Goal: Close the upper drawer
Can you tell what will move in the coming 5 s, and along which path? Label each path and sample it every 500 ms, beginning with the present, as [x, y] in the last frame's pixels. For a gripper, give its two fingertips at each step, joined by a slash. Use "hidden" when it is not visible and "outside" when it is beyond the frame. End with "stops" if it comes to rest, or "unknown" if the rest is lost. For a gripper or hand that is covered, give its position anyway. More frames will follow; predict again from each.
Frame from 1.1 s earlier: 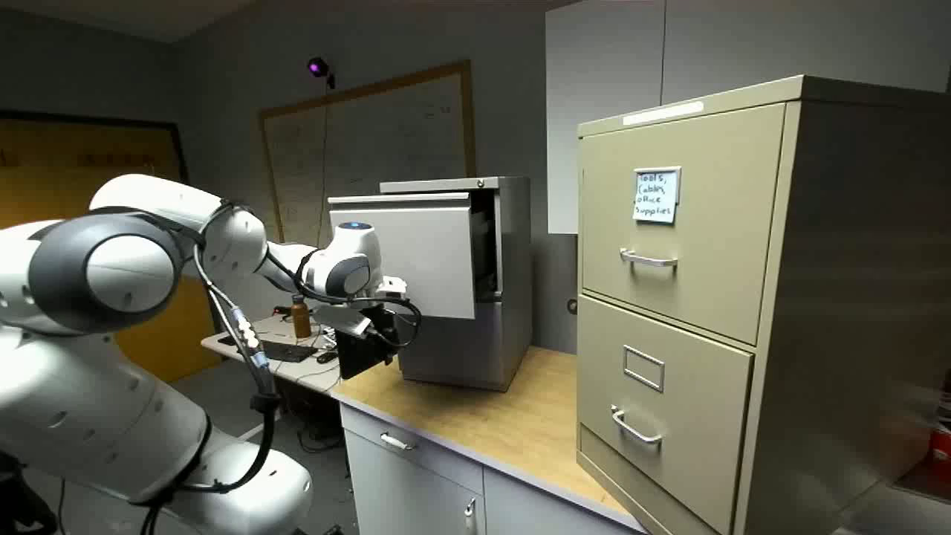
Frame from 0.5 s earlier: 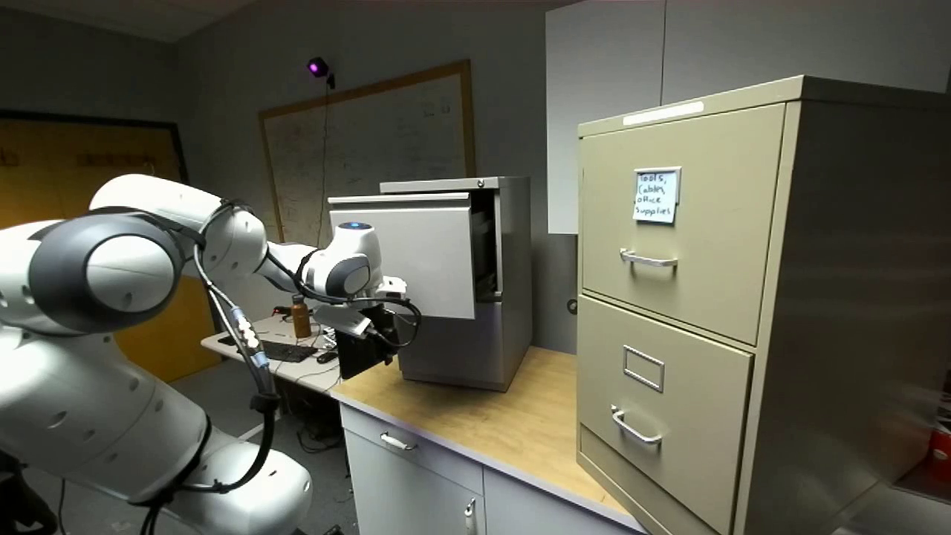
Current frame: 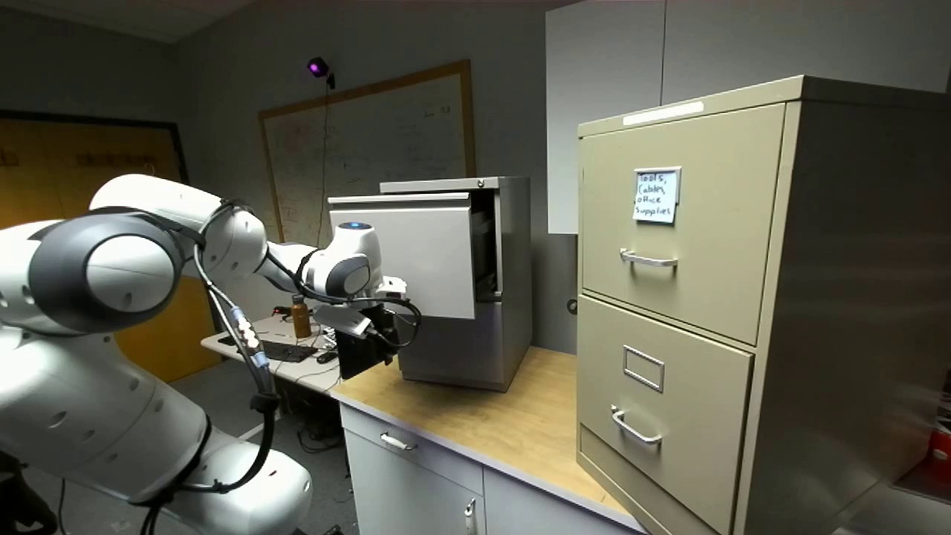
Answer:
gray upper file drawer: [412, 256] [412, 256] [412, 256] [412, 256] [412, 256] [413, 255] [419, 253] [425, 250] [434, 246] [440, 243] [441, 242]
gripper: [388, 362]/[362, 351] [388, 362]/[362, 351] [390, 361]/[363, 350] [402, 343]/[375, 332] [409, 306]/[385, 296] [407, 274]/[399, 271] [411, 260]/[410, 260] [422, 255]/[421, 254] [436, 247]/[435, 247] [446, 243]/[444, 243] unknown

